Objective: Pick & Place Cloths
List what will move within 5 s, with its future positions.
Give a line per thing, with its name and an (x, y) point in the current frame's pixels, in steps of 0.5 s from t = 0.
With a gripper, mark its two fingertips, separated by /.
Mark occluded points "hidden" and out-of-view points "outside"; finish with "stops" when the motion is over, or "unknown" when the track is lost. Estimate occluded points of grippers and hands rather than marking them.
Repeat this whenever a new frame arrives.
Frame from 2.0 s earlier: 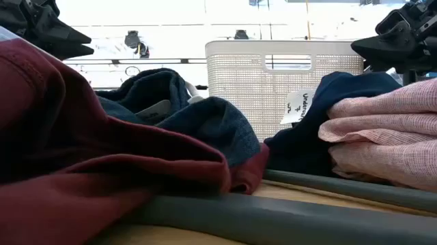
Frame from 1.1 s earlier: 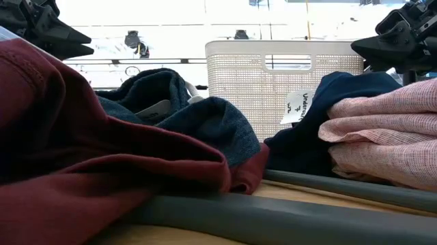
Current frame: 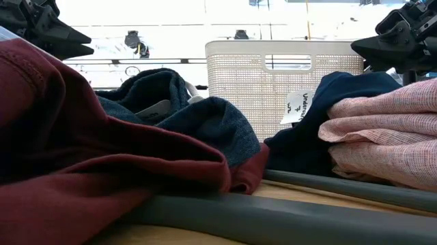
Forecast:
robot's left gripper: (94, 51)/(91, 41) (94, 51)/(91, 41) (94, 51)/(91, 41) (95, 50)/(91, 42) (98, 30)/(94, 19) (98, 22)/(94, 10) (98, 25)/(94, 14) (98, 26)/(94, 13) (98, 27)/(94, 14) (96, 42)/(93, 31) (95, 46)/(92, 36)
robot's right gripper: (346, 74)/(345, 74) (346, 72)/(345, 72) (343, 72)/(343, 72) (343, 71)/(343, 72) (342, 73)/(341, 73) (342, 73)/(341, 73) (357, 19)/(357, 19) outside outside outside outside

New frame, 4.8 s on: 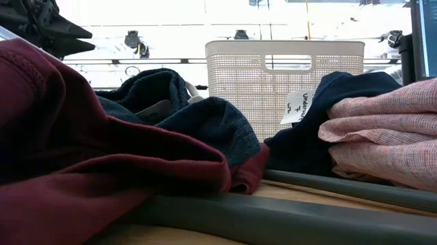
pink woven cloth: (391, 135) (391, 135) (391, 135) (391, 135) (391, 131) (389, 133) (397, 137) (413, 131) (407, 77) hidden hidden
navy underwear with white tag: (336, 127) (336, 127) (336, 127) (336, 127) (337, 126) (335, 127) (343, 128) (361, 130) (359, 129) (359, 133) (362, 140)

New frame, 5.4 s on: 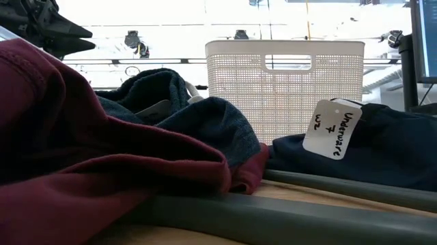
pink woven cloth: hidden hidden (266, 11) (269, 27) (274, 55) (279, 83) (280, 109) (279, 117) (279, 120) stops
robot's right gripper: outside outside outside (260, 14)/(261, 13) (261, 39)/(261, 39) (256, 61)/(257, 61) (258, 96)/(259, 96) (260, 106)/(263, 107) (255, 105)/(264, 108) (258, 55)/(261, 57) outside

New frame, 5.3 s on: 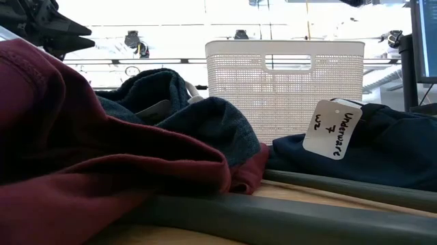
robot's left gripper: (95, 43)/(92, 33) (95, 43)/(92, 33) (96, 37)/(93, 26) (97, 34)/(93, 23) (97, 34)/(93, 23) (97, 34)/(93, 23) (97, 34)/(93, 22) (97, 34)/(93, 22) (97, 34)/(93, 23) (97, 13)/outside (95, 2)/outside
robot's right gripper: outside (425, 4)/(425, 4) outside outside outside outside outside outside outside outside outside

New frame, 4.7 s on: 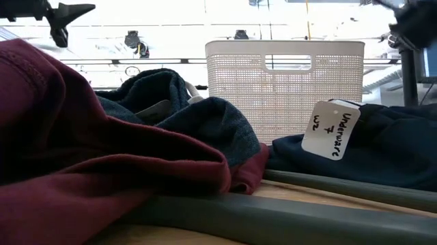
robot's left gripper: (96, 4)/outside outside outside outside outside outside outside outside outside outside outside

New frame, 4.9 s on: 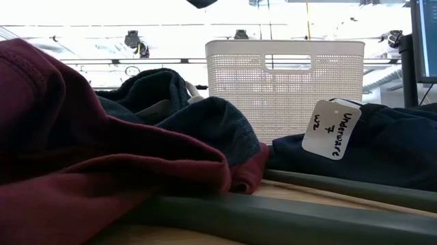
small dark blue cloth: (201, 3) (193, 7) (170, 7) hidden hidden hidden (5, 24) hidden hidden hidden hidden

